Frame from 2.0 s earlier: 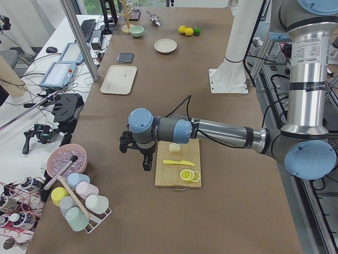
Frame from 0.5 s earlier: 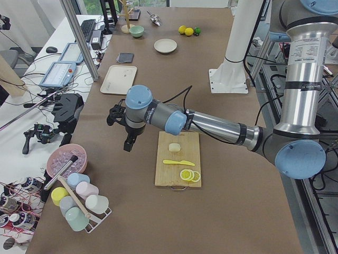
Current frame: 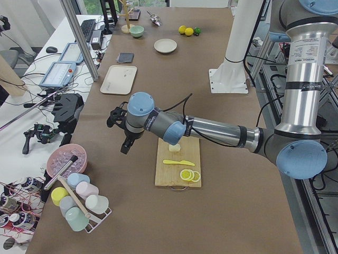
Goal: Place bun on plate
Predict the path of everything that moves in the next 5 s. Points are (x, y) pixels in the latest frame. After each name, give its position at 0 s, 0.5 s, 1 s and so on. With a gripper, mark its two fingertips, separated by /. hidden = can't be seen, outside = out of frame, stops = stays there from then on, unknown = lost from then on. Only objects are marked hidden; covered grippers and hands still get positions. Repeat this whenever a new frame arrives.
round cream plate: (165, 46) (165, 46) (165, 46) (166, 46) (167, 47) (168, 47) (166, 50) (163, 56) (164, 65) (167, 74) (170, 83)
robot's right gripper: (166, 4)/outside (167, 21)/(166, 18) (168, 34)/(168, 31) (169, 41)/(169, 38) (169, 43)/(170, 41) (169, 42)/(170, 42) (168, 42)/(168, 42) (165, 50)/(165, 50) (170, 65)/(170, 65) (174, 74)/(174, 74) (168, 71)/(170, 69)

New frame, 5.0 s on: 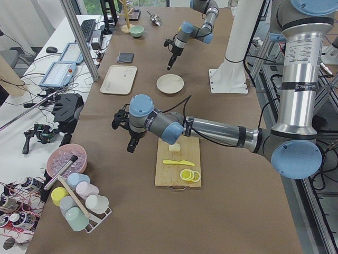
small pale bun: (174, 148) (174, 148) (174, 148) (174, 148) (174, 146) (174, 140) (168, 122) (168, 106) (170, 91) (171, 82) (172, 84)
robot's left gripper: (133, 150)/(140, 134) (147, 149)/(151, 133) (163, 150)/(164, 135) (170, 154)/(172, 141) (173, 153)/(174, 144) (172, 145)/(173, 143) (167, 122)/(167, 120) (163, 96)/(163, 94) (166, 83)/(166, 82) (171, 84)/(171, 79) (172, 84)/(172, 73)
robot's right gripper: (168, 71)/(170, 68) (155, 47)/(158, 43) (154, 21)/(156, 18) (157, 16)/(157, 12) (158, 15)/(158, 11) (160, 13)/(160, 9) (164, 8)/(164, 4) (169, 3)/outside (170, 3)/outside stops

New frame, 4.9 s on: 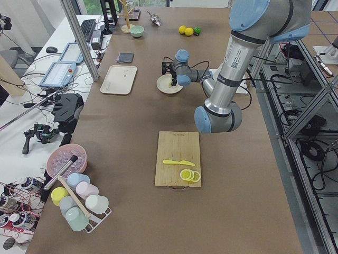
robot's left gripper: (172, 85)/(172, 74) (168, 81)/(168, 71) (155, 86)/(157, 76) (144, 112)/(149, 101) (145, 158)/(154, 142) (158, 200)/(166, 181) (163, 208)/(166, 186) (163, 203)/(164, 182) (160, 201)/(162, 179) stops

